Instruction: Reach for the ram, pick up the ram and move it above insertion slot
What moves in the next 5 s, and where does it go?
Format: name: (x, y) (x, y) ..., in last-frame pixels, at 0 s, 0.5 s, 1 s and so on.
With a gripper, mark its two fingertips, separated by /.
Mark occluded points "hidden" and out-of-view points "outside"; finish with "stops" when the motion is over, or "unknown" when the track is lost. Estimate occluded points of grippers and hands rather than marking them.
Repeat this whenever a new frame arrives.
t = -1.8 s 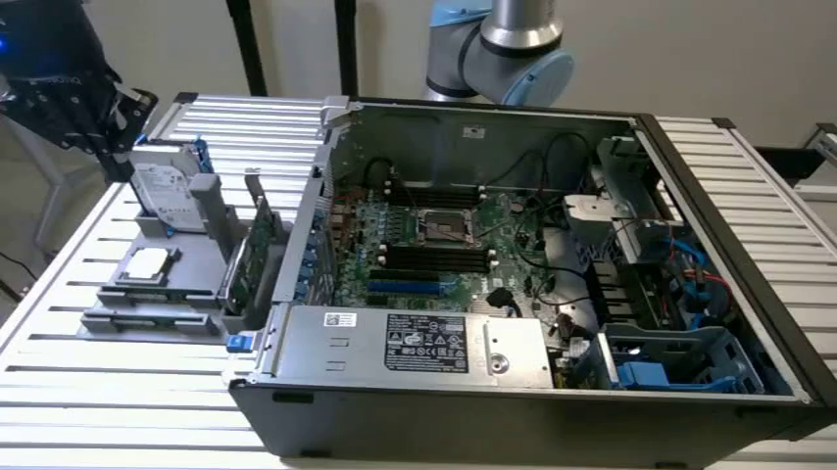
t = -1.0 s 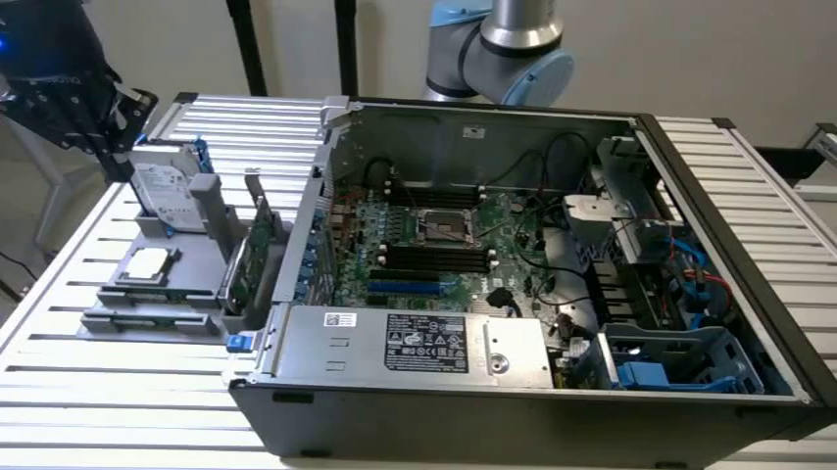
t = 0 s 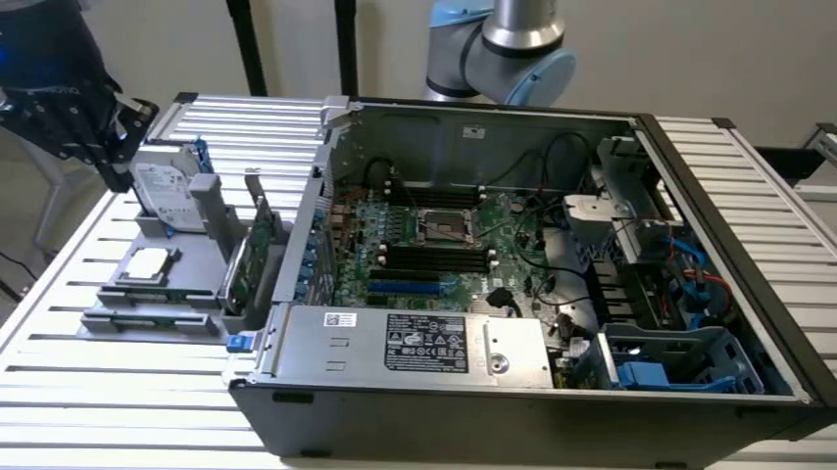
gripper: (126, 184)/(126, 184) (120, 197)/(119, 197) (111, 211)/(111, 211) (110, 212)/(110, 212) stops

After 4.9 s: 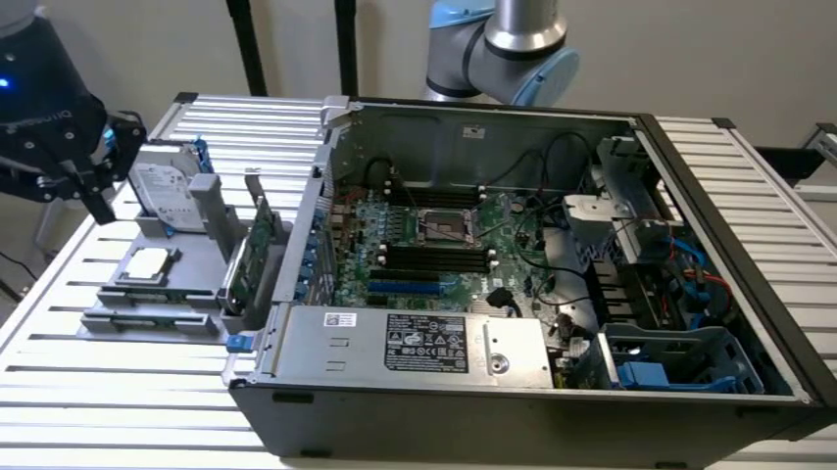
gripper: (108, 217)/(108, 217) (108, 218)/(107, 218) (108, 219)/(107, 219) (108, 221)/(107, 221) (108, 222)/(108, 223) (109, 225)/(108, 225) (109, 227)/(109, 227) (110, 230)/(110, 230) (112, 232)/(111, 233) (113, 236)/(113, 236) (115, 239)/(115, 239)

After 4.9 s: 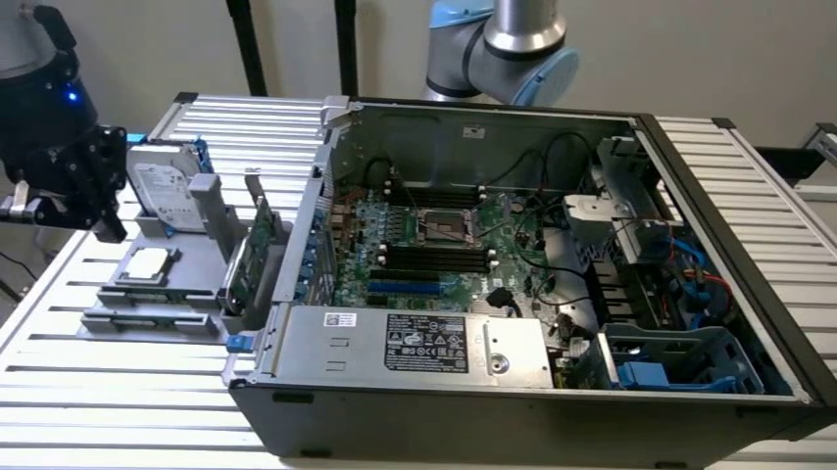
gripper: (115, 238)/(115, 239) (116, 239)/(116, 239) (116, 238)/(115, 240) (121, 232)/(111, 247) (126, 231)/(110, 255) (130, 237)/(114, 262) (134, 243)/(118, 268) (137, 249)/(122, 273) (140, 255)/(126, 279) (143, 261)/(128, 286) (145, 269)/(131, 293)

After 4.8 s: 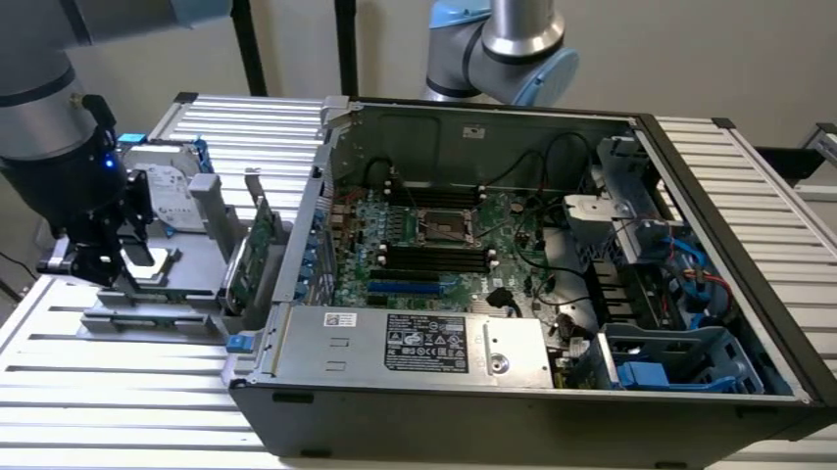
gripper: (144, 266)/(130, 291) (146, 273)/(132, 298) (149, 280)/(135, 305) (151, 286)/(137, 311) (154, 292)/(140, 317) (156, 297)/(143, 322) (156, 301)/(143, 326) (155, 304)/(143, 329) (157, 306)/(145, 331) stops

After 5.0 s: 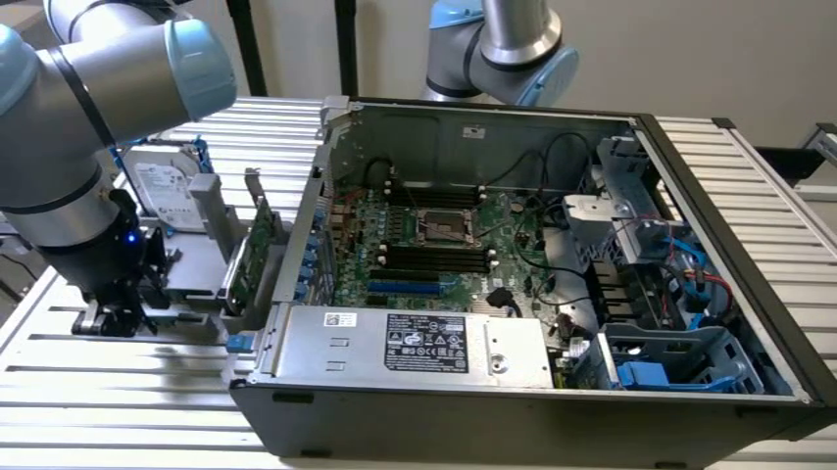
gripper: (159, 310)/(147, 335) (157, 316)/(150, 330) (154, 321)/(153, 325) (154, 321)/(153, 324) (154, 322)/(153, 324) (154, 321)/(153, 324) (153, 319)/(152, 322) (153, 318)/(151, 321) (152, 317)/(150, 320) (150, 315)/(149, 317) (147, 310)/(146, 313)

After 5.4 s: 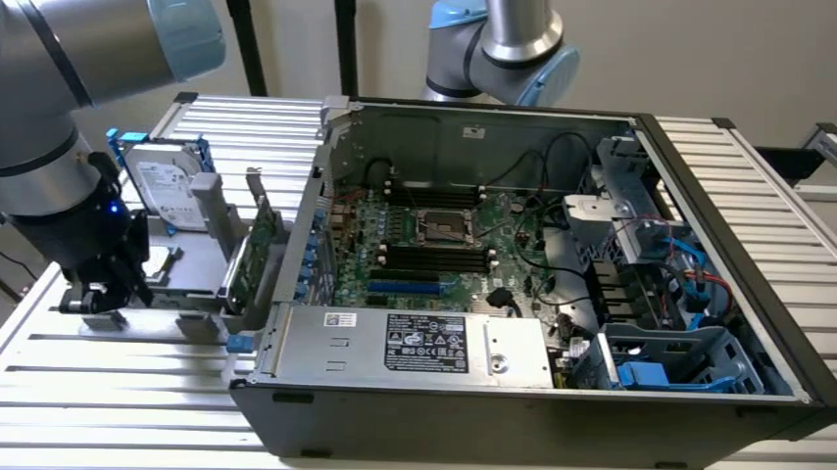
green RAM stick: (137, 303) (132, 291) (128, 276) (126, 258) (131, 243) (137, 227) (143, 210) (154, 191) (171, 174) (194, 167) (209, 166)
gripper: (143, 304)/(142, 307) (137, 292)/(136, 295) (135, 278)/(134, 281) (135, 263)/(134, 266) (143, 248)/(142, 251) (151, 231)/(150, 234) (161, 212)/(160, 215) (171, 193)/(170, 196) (191, 175)/(190, 178) (215, 166)/(215, 170) (242, 165)/(242, 168)

